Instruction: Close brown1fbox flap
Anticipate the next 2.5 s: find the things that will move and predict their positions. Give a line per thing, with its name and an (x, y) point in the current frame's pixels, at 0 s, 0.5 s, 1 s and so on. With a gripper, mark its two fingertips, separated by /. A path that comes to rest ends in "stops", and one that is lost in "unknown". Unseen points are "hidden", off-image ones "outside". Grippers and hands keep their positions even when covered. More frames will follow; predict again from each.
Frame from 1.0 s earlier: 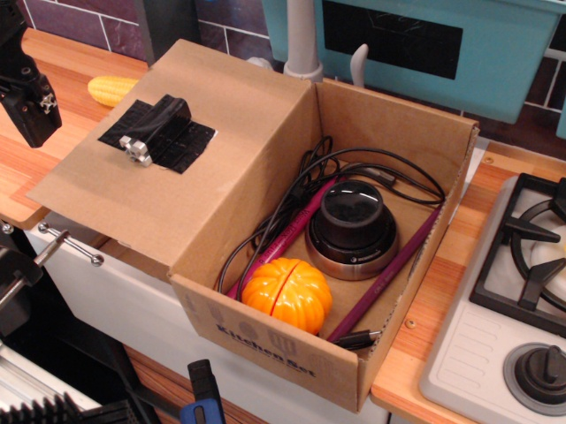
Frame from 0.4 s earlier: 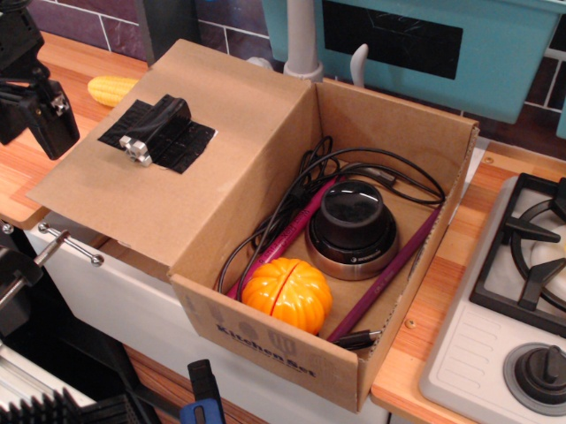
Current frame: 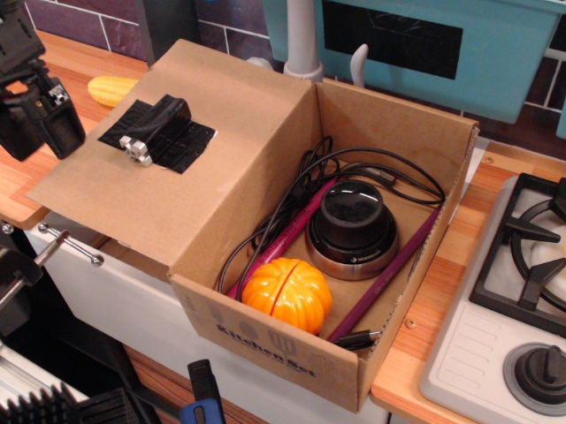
brown cardboard box flap: (172, 150) (171, 148) (167, 135) (166, 120) (172, 108) (198, 101)
black robot gripper: (69, 153)/(27, 156) (96, 142)/(55, 154) (113, 144)/(49, 152) (124, 125)/(40, 129) (164, 130)/(51, 116) (217, 137)/(100, 117)

